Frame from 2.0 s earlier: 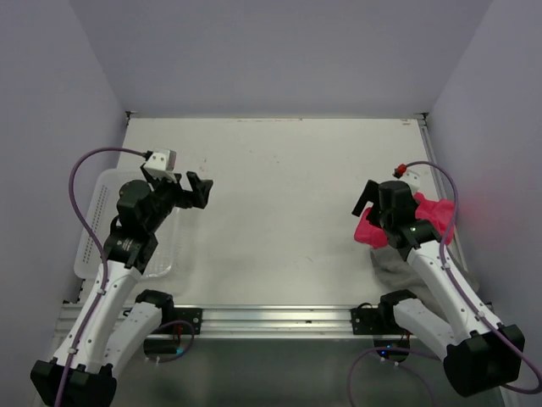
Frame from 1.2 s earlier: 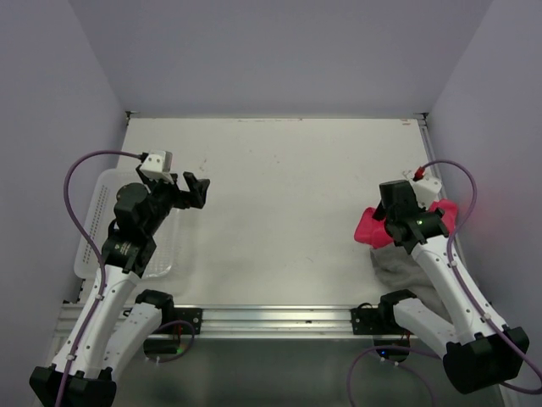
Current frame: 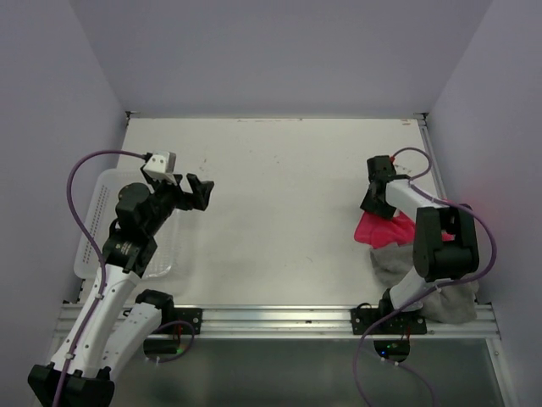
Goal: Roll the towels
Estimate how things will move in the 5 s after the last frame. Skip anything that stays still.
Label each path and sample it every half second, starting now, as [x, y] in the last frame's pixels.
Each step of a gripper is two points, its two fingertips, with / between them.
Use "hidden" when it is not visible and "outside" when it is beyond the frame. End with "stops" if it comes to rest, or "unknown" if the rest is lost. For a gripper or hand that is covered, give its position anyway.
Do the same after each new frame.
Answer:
red towel: [406, 222] [405, 223] [399, 204] [369, 189] [330, 179] [324, 186] [318, 193] stops
robot's left gripper: [183, 175]/[212, 182] [185, 176]/[214, 182] [186, 176]/[215, 183] [185, 176]/[214, 183] [185, 176]/[214, 183] [185, 176]/[214, 183] [209, 188]/[234, 194] [237, 208]/[259, 213] [250, 215]/[264, 218] [254, 215]/[265, 218] [258, 220]/[258, 220]
robot's right gripper: [370, 212]/[383, 217] [377, 209]/[377, 209] [398, 141]/[398, 141] [329, 120]/[329, 120] [292, 128]/[292, 128] [264, 178]/[275, 177] [332, 173]/[338, 176] [354, 159]/[361, 163] [354, 154]/[362, 156] [361, 175]/[371, 178] [364, 188]/[374, 191]

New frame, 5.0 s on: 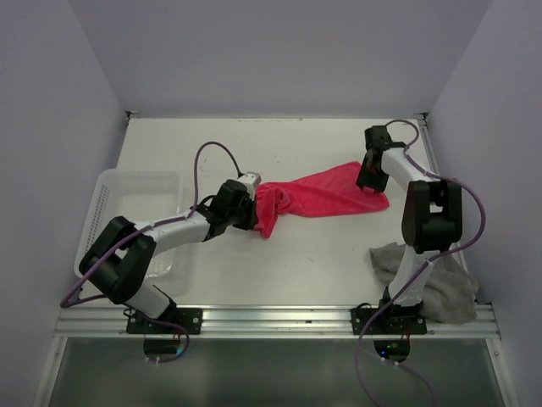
robot's left gripper: [257, 220]/[257, 220] [252, 224]/[252, 224] [251, 227]/[251, 227] [251, 226]/[251, 226] [244, 223]/[244, 223] [241, 224]/[241, 224] stops
robot's right gripper: [364, 189]/[374, 192] [368, 192]/[378, 195] [368, 192]/[377, 196] [376, 194]/[377, 194] [378, 188]/[380, 189] [376, 191]/[382, 194] [389, 188]/[397, 192] [387, 191]/[393, 195] [391, 190]/[391, 190] [387, 182]/[393, 185] [385, 189]/[389, 192]

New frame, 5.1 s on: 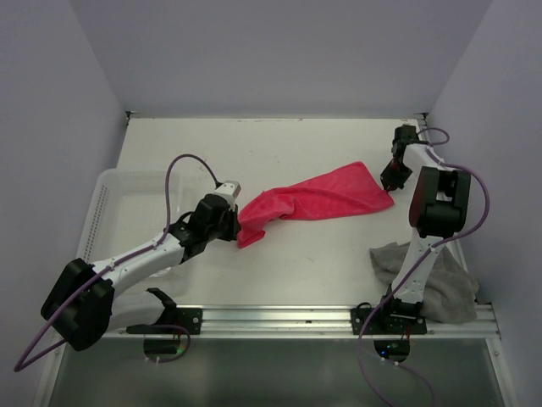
red towel: [316, 199] [315, 199] [310, 200] [305, 203] [303, 204] [303, 204] [303, 202] [301, 176] [297, 152] [298, 179] [298, 179]
robot's left gripper: [240, 227]/[240, 227] [238, 226]/[238, 226] [228, 204]/[229, 204] [214, 222]/[238, 222] [211, 202]/[235, 197] [208, 219]/[228, 212] [226, 208]/[226, 208] [221, 141]/[221, 141] [214, 173]/[223, 171] [211, 173]/[229, 169] [229, 171]/[236, 170]
robot's right gripper: [387, 190]/[387, 191] [391, 186]/[391, 186] [399, 157]/[399, 157] [391, 205]/[391, 205] [387, 201]/[387, 201] [385, 200]/[385, 200] [385, 201]/[385, 201] [391, 152]/[391, 152] [392, 170]/[392, 170] [386, 187]/[386, 187] [383, 187]/[383, 187]

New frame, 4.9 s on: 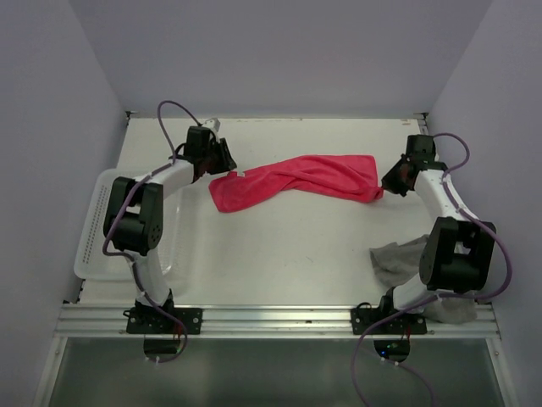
red towel: [298, 179] [298, 179] [298, 179] [298, 179] [298, 179] [297, 178] [297, 179] [296, 181] [293, 166] [296, 132] [296, 166]
robot's left gripper: [228, 168]/[236, 166] [225, 171]/[233, 170] [229, 168]/[235, 168] [229, 170]/[234, 170] [231, 172]/[233, 172] [229, 170]/[229, 170] [216, 161]/[216, 161] [193, 171]/[193, 171] [188, 137]/[188, 137] [188, 102]/[188, 102] [192, 169]/[192, 169]
robot's right gripper: [384, 187]/[384, 187] [380, 189]/[380, 189] [380, 187]/[380, 187] [378, 188]/[378, 188] [378, 188]/[378, 188] [381, 182]/[381, 182] [399, 171]/[399, 171] [410, 181]/[410, 181] [417, 146]/[417, 146] [419, 106]/[419, 106] [402, 175]/[402, 175]

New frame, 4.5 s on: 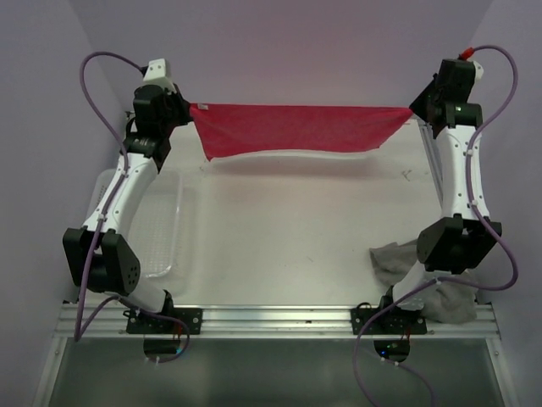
red towel: [296, 130] [296, 169] [297, 201] [298, 203] [299, 203] [300, 199] stops
robot's left gripper: [187, 104]/[187, 104] [193, 173]/[193, 173] [198, 203]/[198, 203] [200, 203]/[200, 203] [208, 185]/[208, 185] [205, 178]/[205, 178] [207, 171]/[207, 171] [208, 170]/[208, 170] [209, 174]/[210, 174] [198, 171]/[221, 168] [190, 146]/[219, 143]
robot's right gripper: [419, 107]/[419, 107] [402, 179]/[402, 179] [405, 210]/[405, 210] [404, 219]/[404, 219] [405, 213]/[405, 213] [404, 195]/[404, 195] [402, 186]/[402, 186] [399, 184]/[399, 184] [395, 183]/[396, 184] [386, 175]/[400, 185] [388, 189]/[404, 198]

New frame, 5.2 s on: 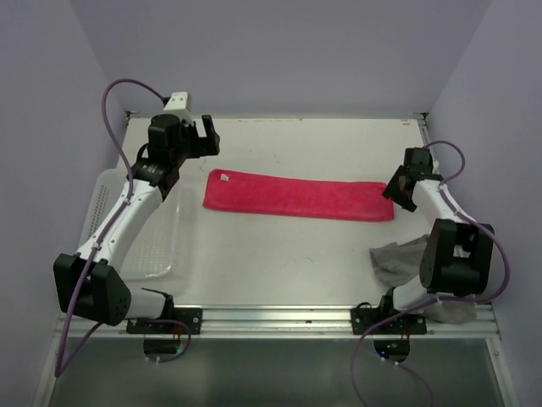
red towel: [298, 198] [298, 198] [298, 198] [306, 195] [314, 192] [311, 191] [297, 194] [287, 194] stops
robot's left gripper: [189, 139]/[218, 138] [192, 161]/[220, 162] [192, 160]/[220, 162] [192, 160]/[221, 162] [195, 158]/[223, 161] stops
robot's right gripper: [389, 198]/[403, 206] [385, 210]/[396, 216] [386, 210]/[390, 212] [395, 205]/[395, 205] [408, 164]/[408, 164] [343, 153]/[343, 153] [287, 187]/[287, 187] [278, 167]/[279, 167] [265, 175]/[266, 175] [258, 182]/[258, 182] [251, 189]/[252, 189]

